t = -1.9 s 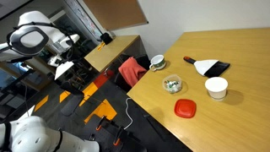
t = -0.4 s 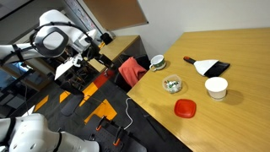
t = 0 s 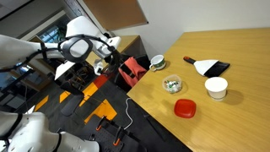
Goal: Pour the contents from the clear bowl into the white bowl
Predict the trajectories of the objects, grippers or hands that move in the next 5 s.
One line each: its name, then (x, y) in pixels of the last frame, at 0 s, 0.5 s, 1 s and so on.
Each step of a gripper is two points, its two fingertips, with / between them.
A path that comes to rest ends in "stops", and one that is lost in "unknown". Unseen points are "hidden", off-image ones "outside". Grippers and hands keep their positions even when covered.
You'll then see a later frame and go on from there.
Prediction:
clear plastic bowl: (172, 84) (172, 84) (172, 84) (172, 84) (172, 84) (172, 84) (172, 84) (172, 84) (173, 83) (175, 80) (182, 73)
green and white wrapped candies: (172, 86) (172, 86) (172, 86) (172, 86) (172, 86) (172, 86) (172, 86) (172, 86) (173, 85) (175, 82) (182, 77)
gripper: (134, 76)/(128, 71) (144, 84)/(138, 77) (147, 81)/(142, 73) (161, 84)/(156, 75) (167, 87)/(162, 78) (168, 87)/(163, 78) (175, 91)/(170, 81) (178, 92)/(174, 84) (178, 90)/(177, 88) (180, 86)/(180, 85) (186, 79)/(186, 77)

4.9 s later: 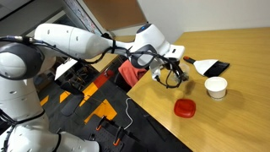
clear plastic bowl: (180, 73) (193, 73) (206, 73) (221, 76) (233, 79) (234, 81) (234, 80) (232, 77) (232, 79) (231, 80) (228, 80)
green and white wrapped candies: (181, 76) (195, 78) (209, 80) (224, 82) (237, 85) (237, 86) (237, 85) (235, 82) (233, 83) (232, 84) (229, 84)
gripper: (186, 80)/(185, 78) (196, 76)/(195, 74) (212, 79)/(211, 77) (228, 82)/(227, 80) (238, 84)/(237, 82) (239, 86)/(238, 84) (237, 82)/(237, 81) (232, 77)/(232, 76) (231, 79)/(231, 79) (229, 80)/(230, 79) (226, 78)/(226, 78)

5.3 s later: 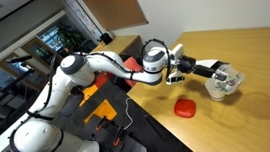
clear plastic bowl: (227, 79) (225, 78) (225, 76) (225, 76) (224, 76) (222, 75) (221, 75) (220, 76) (219, 77) (217, 78) (216, 74)
green and white wrapped candies: (227, 83) (225, 82) (221, 81) (220, 82) (219, 82) (218, 83) (217, 83) (215, 85) (214, 86) (214, 87) (214, 88)
gripper: (225, 77)/(225, 77) (223, 75)/(223, 75) (221, 73)/(222, 73) (221, 72)/(222, 72) (218, 71)/(219, 71) (216, 69)/(217, 70) (216, 69)/(217, 70) (214, 70)/(216, 71) (213, 71)/(214, 72) (210, 71)/(212, 72) (207, 70)/(209, 71)

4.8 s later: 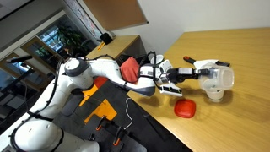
clear plastic bowl: (216, 77) (215, 70) (209, 65) (195, 62) (182, 60) (173, 65) (170, 72) (168, 75) (168, 76) (171, 76) (174, 77)
gripper: (208, 71)/(209, 72) (209, 66)/(210, 67) (205, 60)/(206, 61) (192, 60)/(193, 60) (181, 60)/(181, 60) (176, 66)/(175, 65) (173, 73)/(172, 72) (174, 75)/(173, 75) (174, 78)/(173, 77) (177, 78)/(176, 77) (180, 78)/(179, 77)

